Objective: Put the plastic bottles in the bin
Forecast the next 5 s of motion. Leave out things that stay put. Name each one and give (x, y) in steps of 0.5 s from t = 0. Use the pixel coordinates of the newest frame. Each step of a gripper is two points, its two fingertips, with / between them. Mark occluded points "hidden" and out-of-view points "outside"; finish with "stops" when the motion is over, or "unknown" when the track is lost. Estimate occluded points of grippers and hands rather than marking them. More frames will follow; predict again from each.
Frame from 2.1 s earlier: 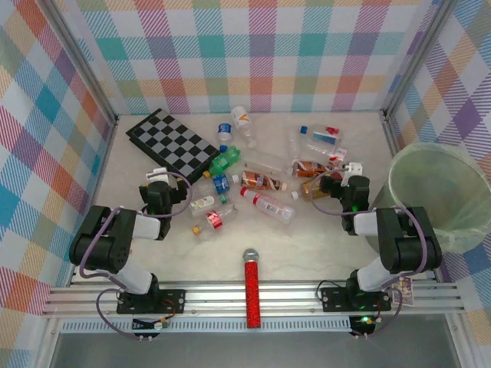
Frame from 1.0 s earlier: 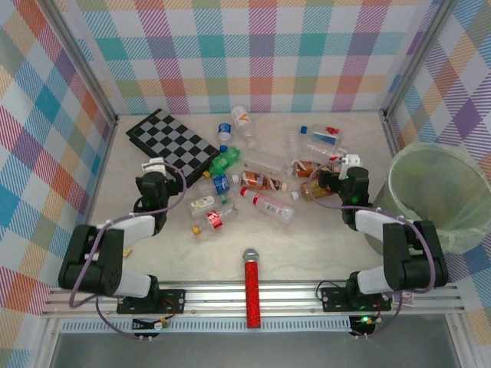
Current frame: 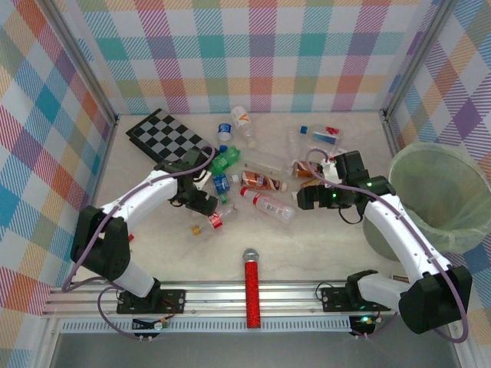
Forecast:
clear bottle with white label and green cap: (206, 204) (211, 201) (215, 196) (224, 182) (243, 170) (247, 170) hidden hidden (407, 182) (395, 193) (380, 204)
green bin with plastic liner: (428, 201) (428, 201) (428, 201) (428, 201) (428, 201) (428, 201) (428, 201) (428, 201) (428, 201) (416, 202) (401, 204)
robot's left gripper: (183, 200)/(208, 210) (188, 203)/(210, 214) (197, 206)/(210, 213) (205, 192)/(219, 198) (229, 191)/(241, 193) (237, 190)/(248, 190) (231, 184)/(250, 186) (224, 189)/(245, 191) (216, 200)/(239, 203) (213, 208)/(236, 211) (207, 214)/(231, 218)
robot's right gripper: (301, 201)/(326, 198) (301, 202)/(326, 200) (301, 202)/(326, 201) (281, 183)/(301, 188) (250, 161)/(269, 165) (248, 157)/(254, 158) (273, 133)/(283, 132) (420, 109)/(436, 112) (421, 158)/(434, 162) (382, 174)/(392, 178) (378, 182)/(388, 186)

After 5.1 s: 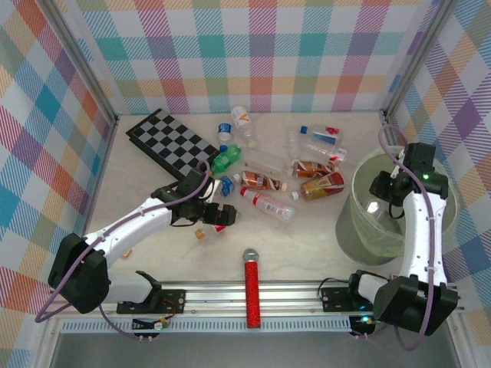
clear bottle with white label and green cap: (377, 206) (377, 212) (387, 222) (384, 219) hidden hidden hidden hidden hidden (384, 219) (384, 219)
small clear bottle with red label and yellow cap: (218, 222) (218, 222) (218, 222) (219, 222) (228, 205) (237, 187) (244, 173) (247, 173) (277, 170) (341, 163) (386, 184)
robot's left gripper: (207, 214)/(231, 218) (205, 221)/(230, 225) (202, 223)/(226, 228) (204, 228)/(227, 233) (211, 230)/(224, 233) (228, 196)/(240, 198) (245, 185)/(254, 186) (246, 184)/(258, 185) (235, 182)/(254, 187) (222, 185)/(245, 191) (212, 188)/(237, 192)
robot's right gripper: (377, 189)/(387, 193) (368, 190)/(395, 204) (381, 160)/(413, 175) (345, 143)/(362, 152) (303, 160)/(320, 165) (279, 161)/(297, 164) (248, 157)/(265, 160) (248, 157)/(258, 159) (270, 150)/(284, 151) (350, 139)/(370, 142) (390, 160)/(411, 166)

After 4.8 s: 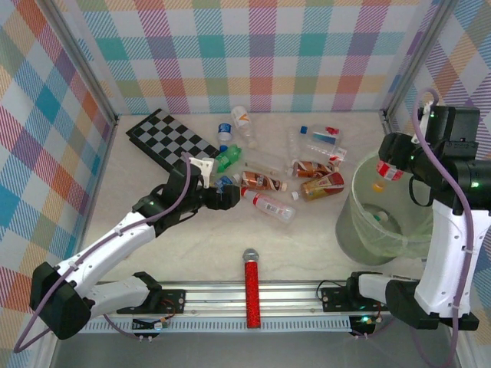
small clear bottle with red label and yellow cap: (390, 168) (380, 202) (371, 206) (371, 208) (371, 209) (371, 210) (371, 210) (371, 210) hidden hidden hidden
clear bottle with blue label and white cap: (220, 189) (220, 189) (220, 189) (220, 189) (220, 189) (221, 189) (223, 186) (230, 173) (249, 173) (264, 170) (308, 171)
robot's left gripper: (213, 186)/(238, 191) (211, 191)/(236, 194) (204, 194)/(230, 196) (205, 190)/(230, 193) (202, 188)/(227, 197) (199, 189)/(223, 199) (206, 193)/(217, 198) (213, 184)/(225, 188) (244, 190)/(252, 192) (250, 188)/(259, 190) (244, 189)/(262, 193)
robot's right gripper: (390, 145)/(411, 151) (374, 188)/(392, 194) (362, 199)/(377, 207) (363, 195)/(384, 209) (377, 174)/(405, 192) (350, 163)/(369, 176) (338, 169)/(346, 177) (302, 163)/(315, 169) (252, 161)/(269, 169) (252, 160)/(261, 163) (258, 152)/(268, 155)

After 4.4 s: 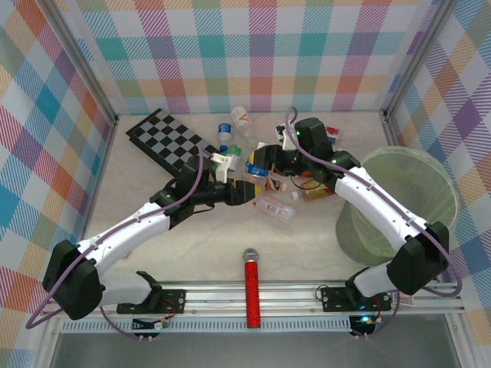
clear bottle with blue label and white cap: (255, 170) (299, 171) (342, 172) (386, 173) (384, 194) (381, 212) (377, 211) (386, 217) (388, 219) (390, 220) (391, 222)
robot's left gripper: (250, 188)/(259, 190) (246, 188)/(263, 192) (237, 191)/(257, 194) (231, 193)/(251, 192) (224, 185)/(244, 183) (223, 185)/(244, 183) (220, 194)/(241, 189) (226, 199)/(242, 184) (246, 210)/(256, 191) (255, 207)/(264, 190) (258, 204)/(264, 193)
robot's right gripper: (252, 160)/(261, 163) (255, 158)/(265, 160) (302, 131)/(315, 133) (389, 149)/(406, 156) (389, 190)/(402, 201) (382, 200)/(392, 210) (376, 198)/(388, 212) (385, 180)/(408, 201) (397, 160)/(426, 183) (369, 153)/(390, 169) (365, 155)/(384, 170)

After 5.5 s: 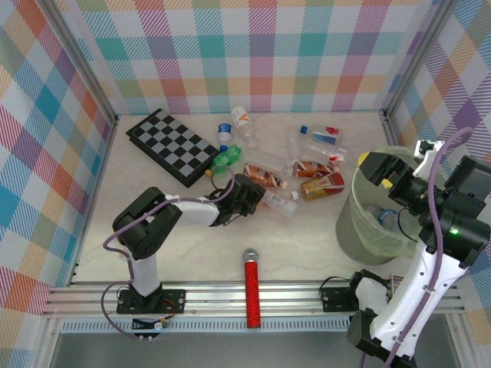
tall clear bottle with red cap: (271, 200) (266, 205) (267, 205) (265, 205) (255, 185) (249, 179) (247, 173) (251, 165) (278, 150) (365, 147) (396, 185)
robot's left gripper: (259, 201)/(264, 193) (250, 204)/(263, 187) (255, 204)/(263, 192) (255, 202)/(260, 195) (243, 177)/(249, 170) (236, 167)/(241, 163) (239, 163)/(244, 159) (240, 159)/(247, 154) (220, 161)/(237, 152) (217, 166)/(239, 160) (220, 171)/(243, 165)
robot's right gripper: (362, 157)/(379, 171) (356, 153)/(371, 163) (354, 156)/(369, 167) (353, 157)/(369, 167) (304, 168)/(323, 171) (255, 172)/(269, 171) (245, 177)/(255, 177) (245, 178)/(251, 178) (268, 155)/(275, 155) (370, 151)/(379, 155) (392, 193)/(401, 198)

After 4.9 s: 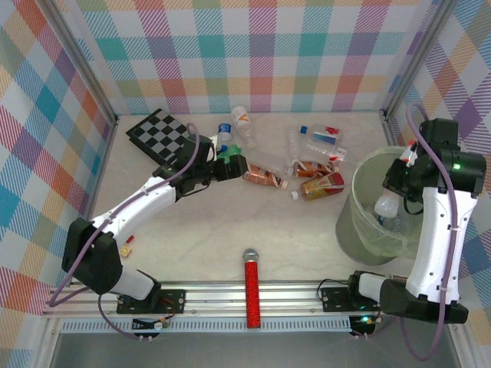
tall clear bottle with red cap: (397, 182) (388, 200) (381, 215) stops
green bottle with yellow cap: (224, 160) (224, 160) (224, 160) (224, 160) (224, 160) (225, 160) (226, 159) (225, 158) (228, 155) (236, 154) (250, 161)
robot's left gripper: (220, 170)/(243, 165) (216, 166)/(240, 161) (213, 164)/(238, 161) (212, 159)/(238, 159) (203, 155)/(225, 161) (206, 158)/(225, 165) (213, 159)/(226, 165) (215, 160)/(224, 164) (210, 153)/(221, 156) (225, 163)/(235, 164) (239, 168)/(249, 169)
robot's right gripper: (392, 184)/(401, 188) (383, 210)/(391, 215) (368, 207)/(389, 223) (380, 182)/(408, 202) (369, 165)/(394, 185) (360, 165)/(381, 184) (359, 165)/(379, 183) (359, 163)/(379, 181) (351, 153)/(366, 167) (287, 149)/(304, 157) (252, 145)/(270, 152)

